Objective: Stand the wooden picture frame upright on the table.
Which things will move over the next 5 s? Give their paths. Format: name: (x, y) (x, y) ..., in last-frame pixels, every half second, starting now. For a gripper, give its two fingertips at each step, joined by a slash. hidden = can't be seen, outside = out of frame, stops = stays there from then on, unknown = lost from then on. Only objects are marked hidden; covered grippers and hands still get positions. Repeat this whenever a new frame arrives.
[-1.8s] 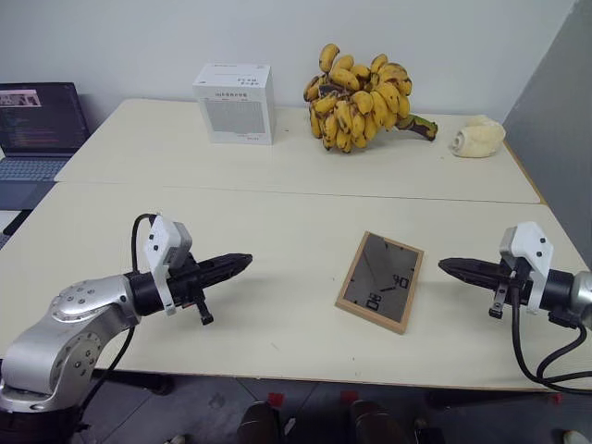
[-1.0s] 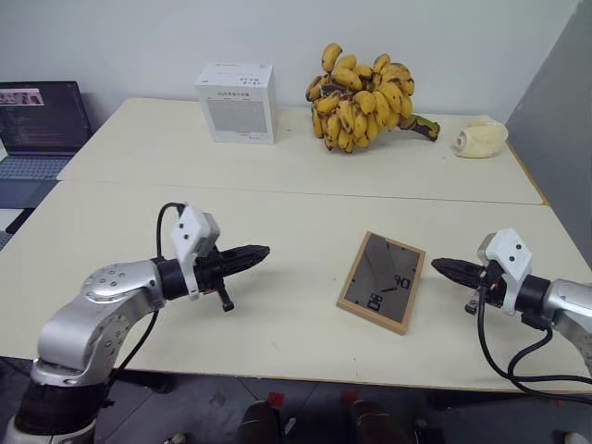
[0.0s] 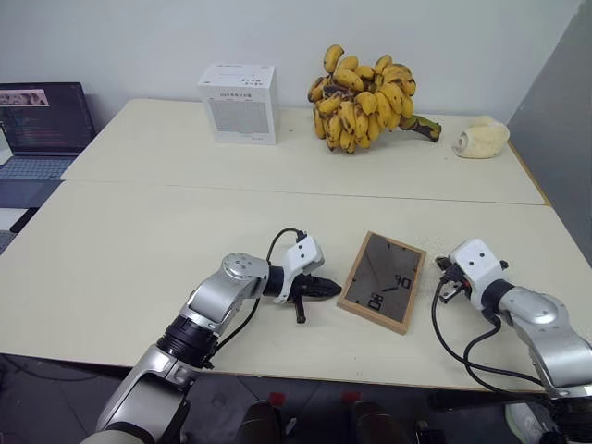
wooden picture frame: (381, 282) (378, 278) (377, 277) (377, 277) (374, 277) (359, 274) (346, 270) (346, 264) (334, 232) (318, 194) (329, 187)
left gripper: (341, 290)/(339, 290) (334, 292)/(332, 291) (322, 279)/(320, 280) (322, 273)/(318, 275) (337, 283)/(330, 287) (349, 286)/(339, 292) (353, 285)/(343, 290) (350, 284)/(344, 286) (333, 258)/(329, 259) (315, 228)/(312, 228) (324, 219)/(320, 220)
right gripper: (436, 260)/(438, 258) (416, 249)/(419, 248) (423, 265)/(425, 264) (430, 280)/(432, 279) (413, 274)/(415, 272) (388, 267)/(390, 265) (374, 263)/(376, 261) (374, 262)/(376, 259) (383, 243)/(392, 233) (373, 203)/(396, 181) (358, 193)/(383, 173)

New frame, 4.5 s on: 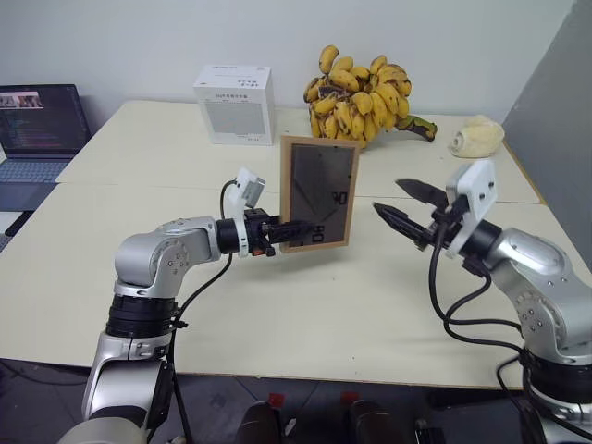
wooden picture frame: (318, 194) (329, 187) (340, 179) (350, 173) (336, 187) (323, 201) (317, 215) (323, 224) (327, 225) (326, 222) (318, 213)
left gripper: (315, 228)/(312, 228) (324, 219)/(320, 220) (332, 211)/(328, 212) (339, 204)/(336, 205) (328, 219)/(324, 220) (317, 234)/(312, 235) (312, 248)/(307, 248) (316, 256)/(311, 257) (318, 257)/(313, 258) (314, 241)/(303, 244) (281, 286)/(269, 272)
right gripper: (373, 203)/(396, 181) (358, 193)/(383, 173) (344, 182)/(369, 164) (329, 176)/(357, 158) (354, 175)/(365, 174) (378, 174)/(372, 189) (381, 181)/(369, 205) (359, 193)/(354, 209) (349, 192)/(348, 198) (347, 189)/(347, 194) (342, 186)/(342, 191)

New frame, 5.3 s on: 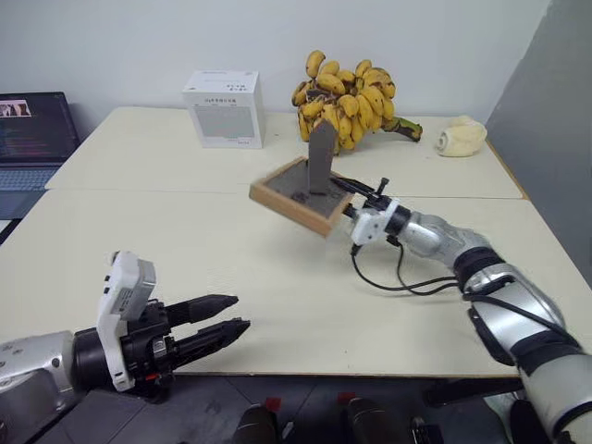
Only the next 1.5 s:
wooden picture frame: (304, 195) (304, 211) (303, 227) (303, 237)
left gripper: (251, 323)/(239, 299) (246, 302)/(232, 280) (242, 282)/(224, 261) (253, 272)/(235, 253)
right gripper: (330, 179)/(329, 186) (323, 218)/(326, 214) (317, 257)/(322, 242) (332, 286)/(339, 264)

